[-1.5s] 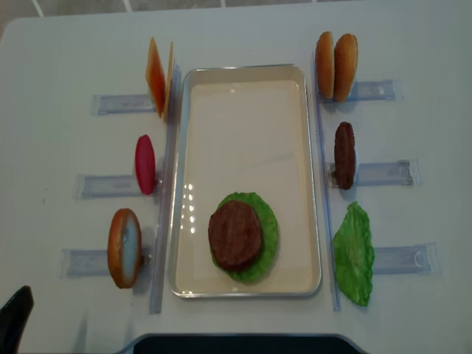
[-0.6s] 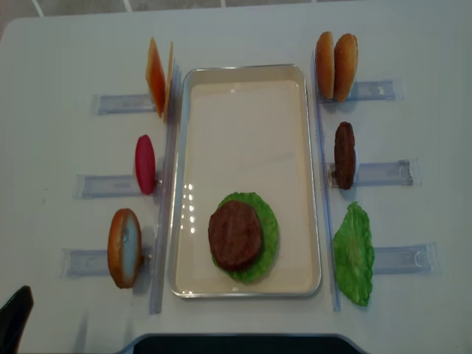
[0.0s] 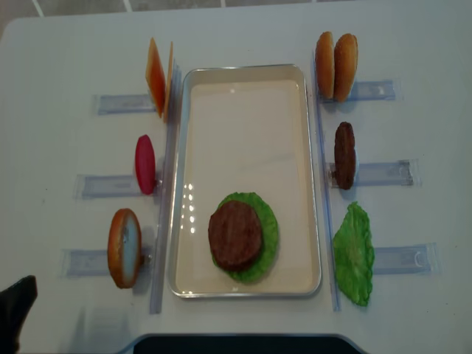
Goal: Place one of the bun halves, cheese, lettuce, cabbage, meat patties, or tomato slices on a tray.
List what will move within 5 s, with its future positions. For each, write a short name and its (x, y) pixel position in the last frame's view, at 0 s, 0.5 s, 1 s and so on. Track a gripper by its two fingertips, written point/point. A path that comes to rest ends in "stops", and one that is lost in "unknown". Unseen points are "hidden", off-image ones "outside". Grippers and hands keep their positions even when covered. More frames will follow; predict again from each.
black robot gripper: (0, 294)/(32, 277) (15, 223)/(54, 212) (31, 153)/(75, 148) (56, 94)/(100, 93) (75, 78)/(116, 77) (84, 77)/(124, 75) (106, 79)/(146, 77) (133, 80)/(173, 78) (145, 68)/(184, 63) (155, 66)/(192, 61) (159, 78)/(182, 76)

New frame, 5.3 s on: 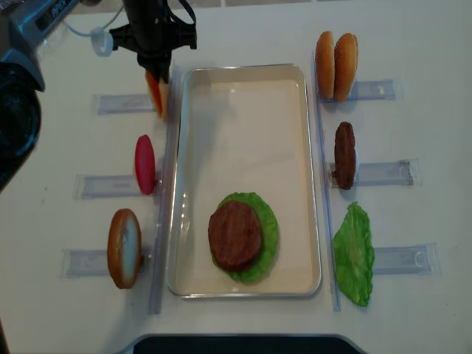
orange cheese slice: (164, 81) (165, 73) (167, 65) (176, 76) (194, 108) (211, 131) (231, 178) (240, 210) (233, 224) (232, 230) (231, 234)
black robot gripper: (159, 83)/(167, 83) (159, 74)/(166, 74) (159, 66)/(166, 65) (167, 79)/(173, 78) (184, 116)/(189, 115) (200, 139)/(204, 137) (219, 184)/(223, 182) (227, 215)/(231, 214) (221, 229)/(226, 228) (220, 234)/(224, 234) (220, 233)/(223, 230)

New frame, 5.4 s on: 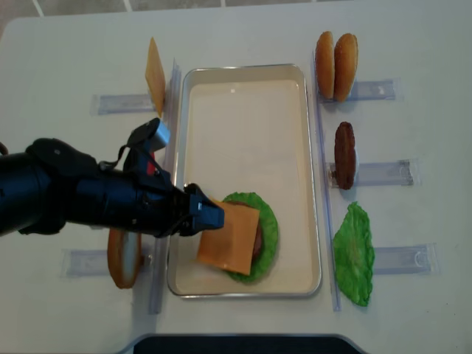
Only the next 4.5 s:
black robot gripper: (220, 224)/(223, 218) (216, 176)/(219, 169) (132, 161)/(151, 156) (34, 166)/(72, 163) (31, 234)/(58, 224) (28, 289)/(54, 277) (15, 291)/(35, 284) (1, 282)/(13, 280) stops

